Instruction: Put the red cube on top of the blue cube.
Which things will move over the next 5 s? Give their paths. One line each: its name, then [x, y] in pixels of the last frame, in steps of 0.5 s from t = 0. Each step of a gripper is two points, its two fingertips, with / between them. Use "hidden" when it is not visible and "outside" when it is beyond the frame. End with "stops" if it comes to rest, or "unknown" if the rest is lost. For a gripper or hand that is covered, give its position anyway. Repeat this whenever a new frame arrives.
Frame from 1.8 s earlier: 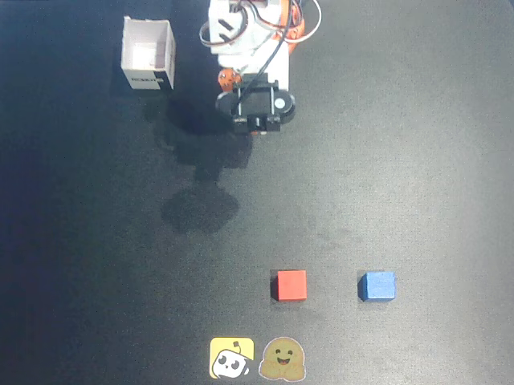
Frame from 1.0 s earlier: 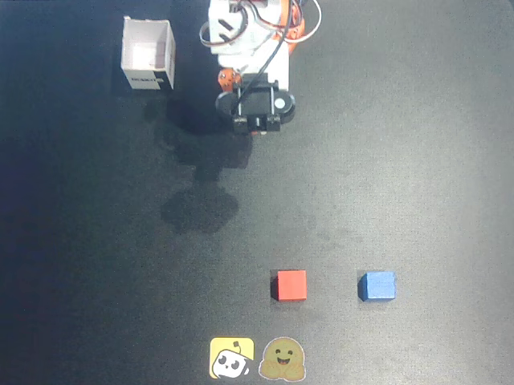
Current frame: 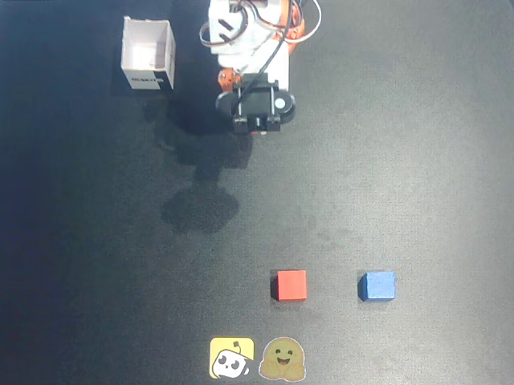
gripper: [258, 131]/[258, 131] [261, 137]/[261, 137] [260, 208]/[260, 208] [261, 248]/[261, 248] [268, 241]/[268, 241] [305, 242]/[305, 242] [308, 270]/[307, 270] [297, 282]/[274, 284] [303, 286]/[262, 289] [314, 292]/[274, 294] [314, 293]/[275, 296]

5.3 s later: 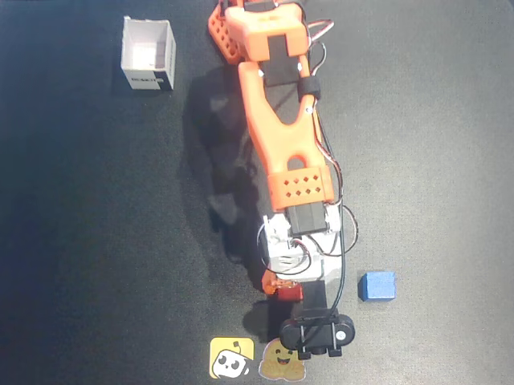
red cube: [292, 286] [293, 286] [293, 286] [302, 286] [337, 285] [372, 280] [390, 278] [386, 279] [383, 280] stops
gripper: [312, 288]/[274, 290] [306, 284]/[278, 285] [306, 286]/[286, 286] [305, 286]/[283, 287] [351, 285]/[329, 290] [390, 279]/[368, 283] [402, 278]/[381, 283] [399, 278]/[377, 282] [395, 279]/[374, 283] [392, 282]/[371, 285] [392, 282]/[371, 285]

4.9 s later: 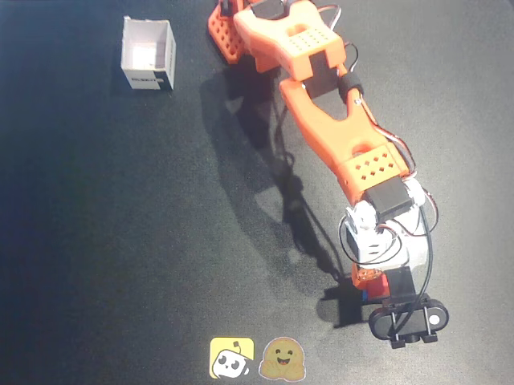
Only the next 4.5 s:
gripper: [392, 282]/[371, 285] [396, 282]/[371, 285] [398, 282]/[372, 285] [399, 283]/[359, 287] [401, 278]/[360, 281] [389, 251]/[355, 255] [302, 228]/[302, 228] [262, 188]/[262, 188] [259, 160]/[259, 160] [255, 139]/[255, 139]

